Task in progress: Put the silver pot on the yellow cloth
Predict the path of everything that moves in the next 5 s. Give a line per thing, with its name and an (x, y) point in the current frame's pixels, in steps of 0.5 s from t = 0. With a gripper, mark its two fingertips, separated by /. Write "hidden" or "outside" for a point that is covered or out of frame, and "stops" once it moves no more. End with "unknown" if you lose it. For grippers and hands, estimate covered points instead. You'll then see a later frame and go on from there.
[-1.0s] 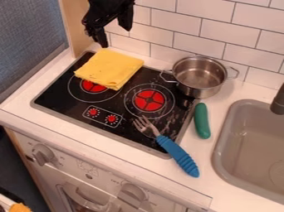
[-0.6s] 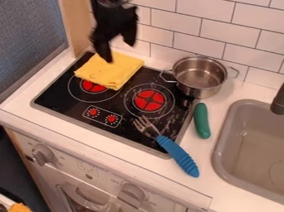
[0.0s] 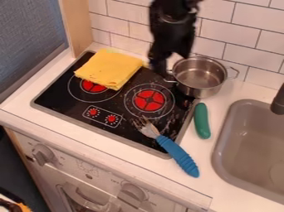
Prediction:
silver pot: (199, 77) (201, 77) (202, 78) (202, 75) (194, 61) (186, 46) (173, 40) (149, 46) (126, 52) (107, 57) (106, 59)
black robot gripper: (162, 75)/(186, 57) (170, 83)/(187, 69) (178, 90)/(189, 80) (182, 94)/(188, 87) (171, 80)/(177, 75) (160, 66)/(166, 62) (145, 60)/(151, 56) (124, 64)/(130, 60) (103, 68)/(109, 64) (86, 72)/(94, 66) (83, 76)/(100, 61)

